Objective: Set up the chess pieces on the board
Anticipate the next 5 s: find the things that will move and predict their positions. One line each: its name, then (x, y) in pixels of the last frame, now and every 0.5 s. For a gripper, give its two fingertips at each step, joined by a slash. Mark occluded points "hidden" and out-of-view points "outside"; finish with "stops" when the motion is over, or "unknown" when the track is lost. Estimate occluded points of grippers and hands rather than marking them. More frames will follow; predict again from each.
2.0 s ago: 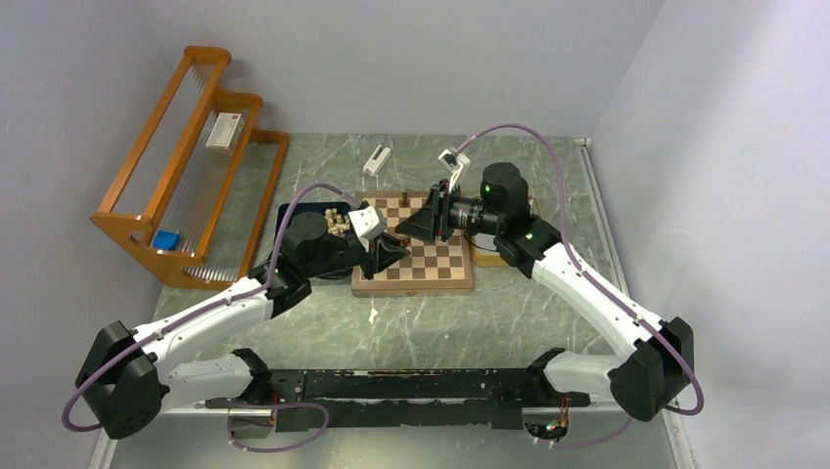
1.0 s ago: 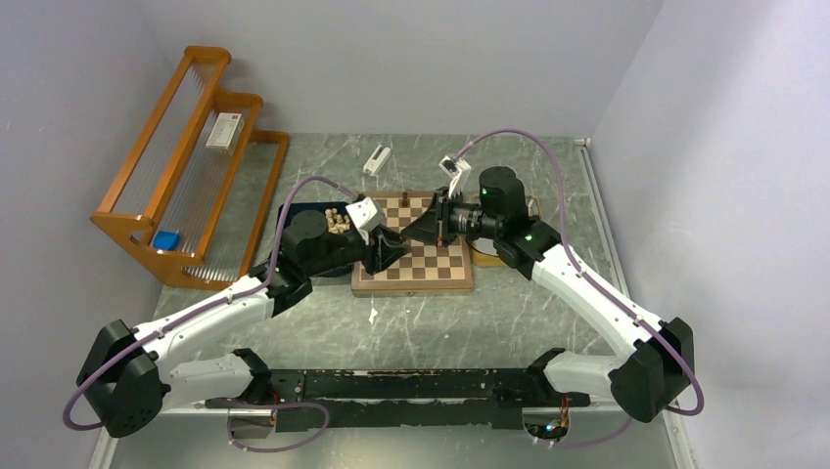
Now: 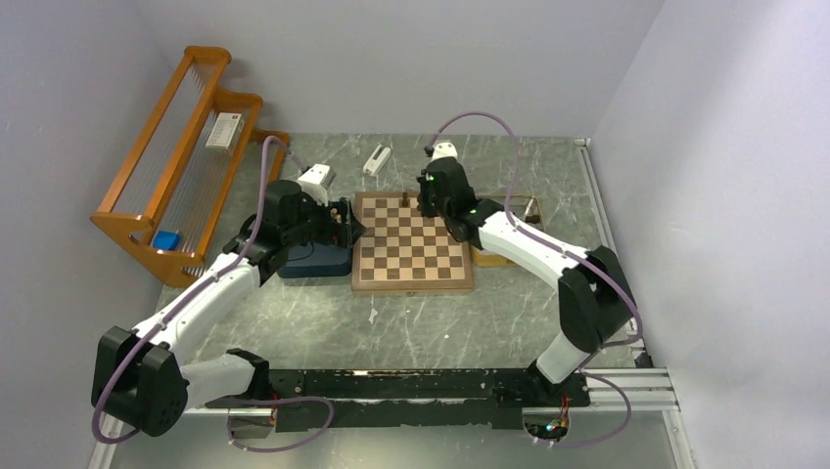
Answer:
robot's left gripper: (335, 220)/(365, 229) (329, 232)/(359, 244) (326, 234)/(357, 248) stops

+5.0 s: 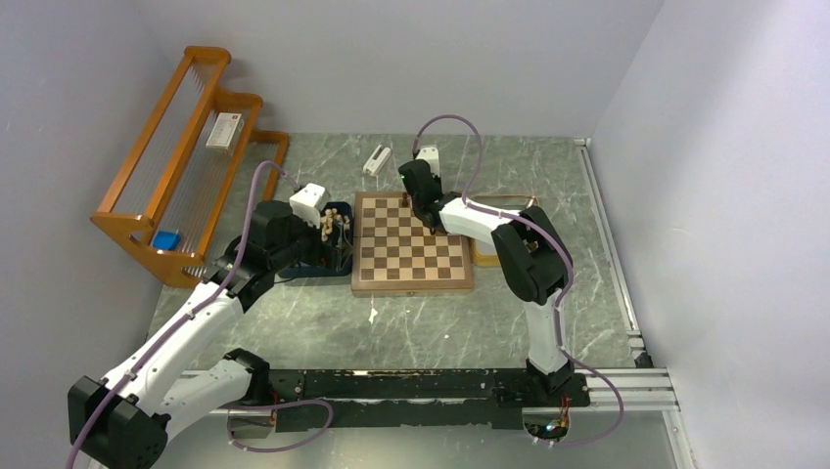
dark chess piece: hidden hidden hidden hidden (521, 228) (521, 228) (523, 226) (528, 218) (528, 211) hidden (393, 206)
robot's right gripper: (425, 196)/(431, 196) (420, 189)/(433, 188) (438, 179)/(455, 178) (498, 201)/(511, 202) (518, 214)/(530, 216) (516, 219)/(524, 221) (519, 220)/(522, 221) (526, 202)/(529, 203) (491, 191)/(494, 192) (401, 196)/(404, 195) (387, 200)/(390, 199)

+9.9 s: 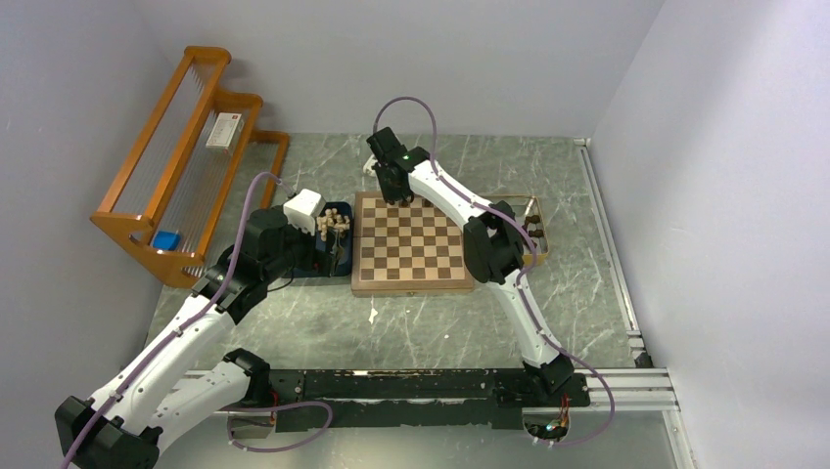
robot's right gripper: (391, 201)/(396, 199) (392, 201)/(396, 200) (391, 201)/(397, 200) (390, 205)/(399, 202) (393, 191)/(403, 188) (443, 189)/(453, 188) (510, 202)/(519, 203) (511, 206)/(520, 207) stops

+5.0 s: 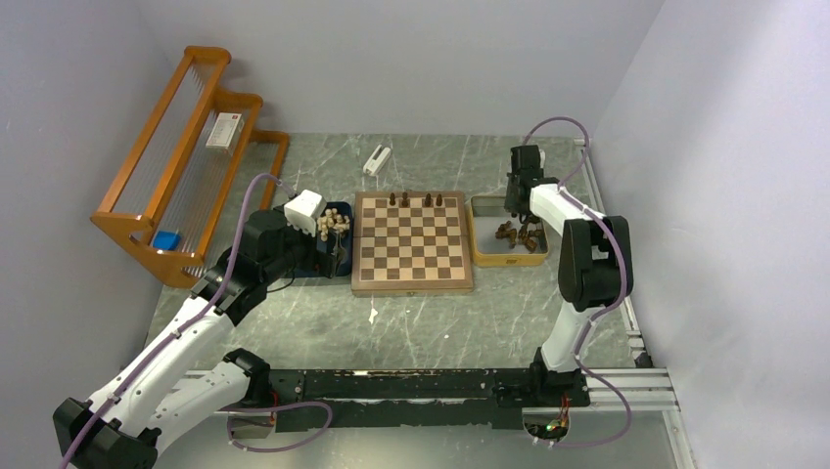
dark chess pawn: (514, 214) hidden hidden (450, 210) stops
robot's right gripper: (515, 209)/(519, 210) (500, 191)/(504, 191) (456, 195)/(459, 195) (450, 205)/(453, 205) (451, 207)/(454, 207) (451, 208)/(454, 207) (449, 207)/(455, 207) (444, 200)/(453, 199) (468, 190)/(478, 191) (500, 212)/(510, 213) (498, 221)/(507, 222)

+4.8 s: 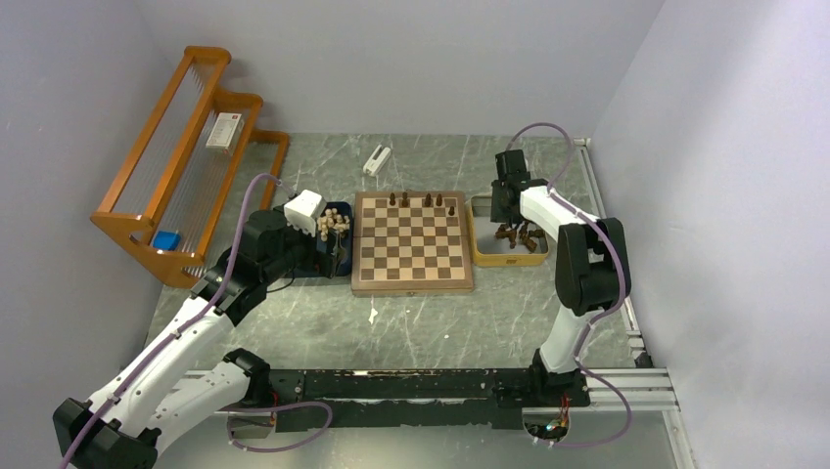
dark chess pawn: (503, 227) (503, 227) (503, 227) hidden hidden hidden (436, 211) stops
robot's right gripper: (498, 220)/(507, 221) (498, 223)/(506, 224) (501, 224)/(505, 224) (504, 214)/(507, 215) (491, 205)/(495, 206) (441, 199)/(444, 199) (436, 206)/(439, 206) stops

